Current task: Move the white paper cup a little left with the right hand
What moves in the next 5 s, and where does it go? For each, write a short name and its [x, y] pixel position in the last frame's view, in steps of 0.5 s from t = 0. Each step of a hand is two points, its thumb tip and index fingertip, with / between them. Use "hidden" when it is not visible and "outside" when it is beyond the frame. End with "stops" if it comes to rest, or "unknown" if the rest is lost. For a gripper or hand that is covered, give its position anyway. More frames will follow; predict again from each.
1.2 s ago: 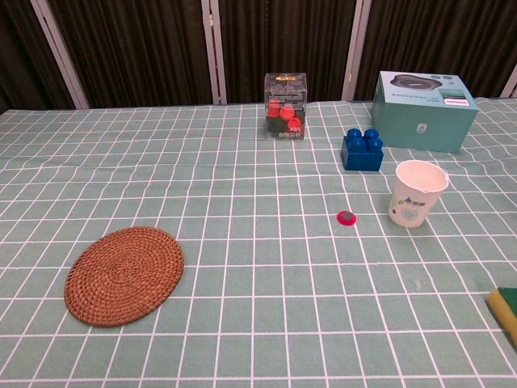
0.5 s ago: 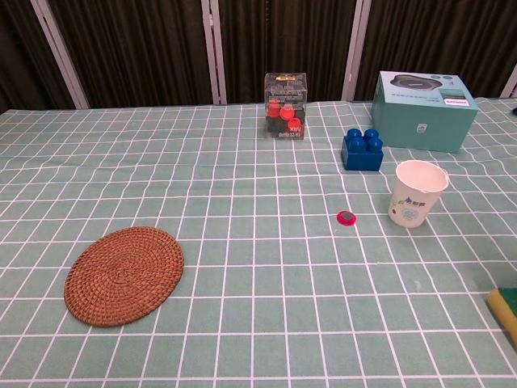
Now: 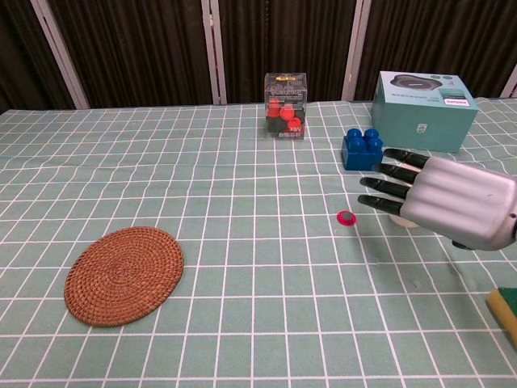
white paper cup: [416, 194] [423, 189] [428, 184] [428, 176] [427, 187] [427, 204] [424, 205] [423, 205] [422, 204] [419, 201] [418, 200]
five-fingered robot hand: [452, 242]/[358, 199] [438, 212]/[374, 188] [440, 200]/[385, 177] [438, 191]/[391, 162] [434, 207]/[397, 168] [435, 232]/[398, 179] [439, 238]/[382, 173] [436, 229]/[362, 182] [430, 224]/[362, 193] [425, 217]/[374, 193] [422, 215]/[372, 192]

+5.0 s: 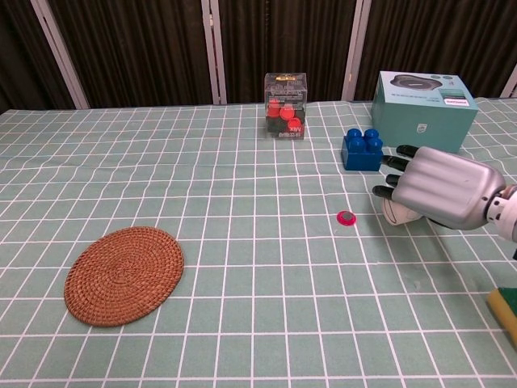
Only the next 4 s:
white paper cup: [418, 200] [402, 189] [367, 166] [344, 174] [342, 182] [350, 188] [355, 196] stops
five-fingered robot hand: [422, 215]/[372, 192] [410, 210]/[364, 178] [364, 184]/[338, 142] [340, 190]/[323, 145] [338, 199]/[321, 150] [347, 209]/[326, 148] [357, 224]/[332, 155] [395, 202]/[369, 123] outside

